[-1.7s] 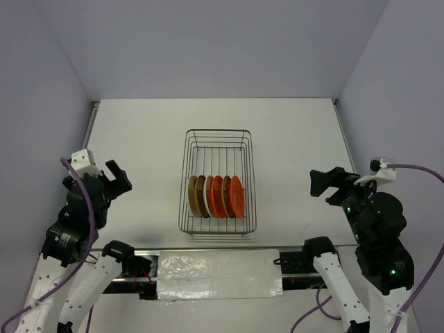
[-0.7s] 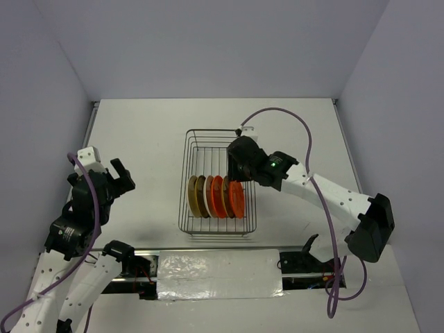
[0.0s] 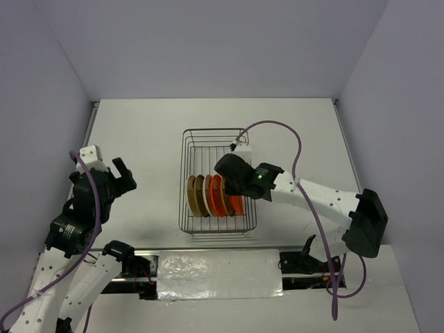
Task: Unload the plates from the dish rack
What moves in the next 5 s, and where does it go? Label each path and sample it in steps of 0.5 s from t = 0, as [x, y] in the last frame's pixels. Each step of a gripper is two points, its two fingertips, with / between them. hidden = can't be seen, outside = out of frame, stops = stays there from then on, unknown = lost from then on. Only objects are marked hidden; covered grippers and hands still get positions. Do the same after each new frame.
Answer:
orange plate: [235, 195] [216, 180] [197, 165] [163, 152] [138, 145] [148, 156] stops
orange plate: [218, 196] hidden hidden [218, 196] [218, 196] [218, 196] [218, 195] [207, 181] [185, 163] [170, 160] [159, 153]
robot's left gripper: [104, 179]/[130, 170] [137, 139]/[159, 130] [171, 161]/[181, 154] [151, 155]/[151, 155] [126, 159]/[127, 158] [124, 175]/[136, 157] [105, 164]/[121, 146] [109, 155]/[129, 140] [135, 135]/[145, 123] [142, 151]/[151, 141] [139, 151]/[139, 151]
robot's right gripper: [229, 186]/[230, 186] [211, 166]/[212, 166] [186, 180]/[186, 179] [178, 180]/[199, 157] [217, 162]/[231, 159] [205, 179]/[214, 177] [212, 188]/[215, 187] [203, 181]/[203, 181] [173, 160]/[173, 160] [154, 173]/[154, 173] [157, 187]/[172, 162]

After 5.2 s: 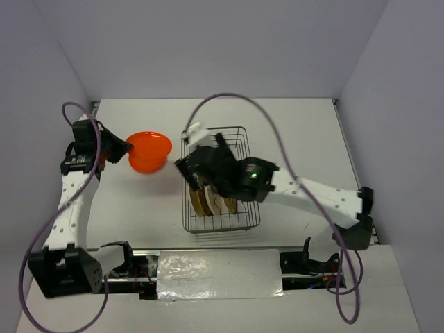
orange plate: [149, 146] [147, 152] [149, 155] stops
yellow patterned plate: [230, 194] [230, 194] [230, 194] [231, 190] [259, 163] [279, 145] [277, 148] stops
robot's left gripper: [131, 145]/[131, 145] [129, 155]/[134, 147] [124, 163]/[137, 146] [114, 153]/[132, 137] [121, 158]/[140, 146] [124, 173]/[146, 164] [123, 175]/[146, 167] [125, 173]/[148, 166] [128, 175]/[150, 168] [131, 175]/[154, 169] [131, 175]/[154, 170]
robot's right gripper: [191, 172]/[216, 156] [220, 181]/[246, 173] [216, 181]/[237, 177] [223, 183]/[225, 182] [239, 141]/[240, 141] [276, 137]/[278, 136] [257, 132]/[276, 132] [207, 177]/[218, 175] [205, 186]/[212, 185] [203, 188]/[211, 186] [207, 186]/[210, 185]

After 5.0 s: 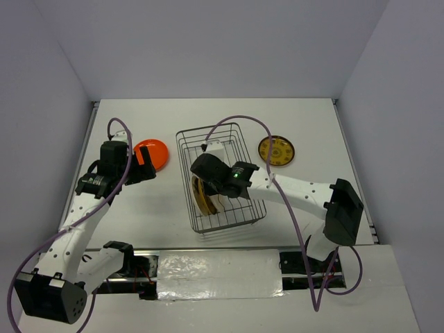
cream plate with dark patch: [216, 192] [234, 165] [283, 156] [299, 186] [298, 191] stops
yellow patterned plate: [207, 194] [209, 193] [210, 193] [210, 193] [210, 193] [210, 193] [209, 193] [229, 172] [277, 128] [276, 147] [275, 149]
robot's right gripper: [207, 186]/[210, 185] [205, 172]/[205, 172] [287, 148]/[287, 148] [291, 175]/[292, 175] [253, 161]/[268, 163] [203, 188]/[212, 186] [204, 191]/[206, 191] [208, 171]/[209, 171] [269, 117]/[269, 117] [265, 137]/[266, 136] [253, 132]/[273, 132]

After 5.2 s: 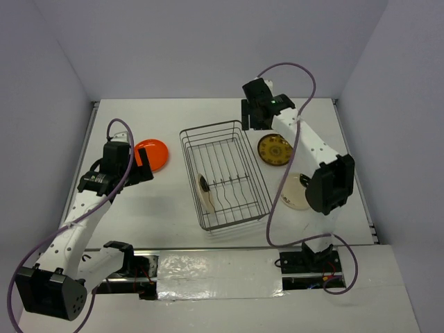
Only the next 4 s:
cream plate with dark patch: [205, 194] [205, 194] [205, 190] [216, 171] [298, 167] [297, 182] [298, 189] stops
robot's left gripper: [126, 178]/[150, 172] [119, 180]/[143, 172] [118, 180]/[142, 173] [118, 180]/[142, 173] [117, 180]/[142, 173] [118, 180]/[142, 173] [118, 181]/[142, 173] [107, 168]/[133, 159] [88, 176]/[116, 164]
robot's right gripper: [249, 128]/[270, 127] [196, 182]/[215, 176] [197, 190]/[199, 190] [204, 159]/[206, 158] [298, 156]/[300, 156] [291, 172]/[293, 172] [279, 173]/[304, 175] [297, 150]/[324, 154] [322, 174]/[352, 178]

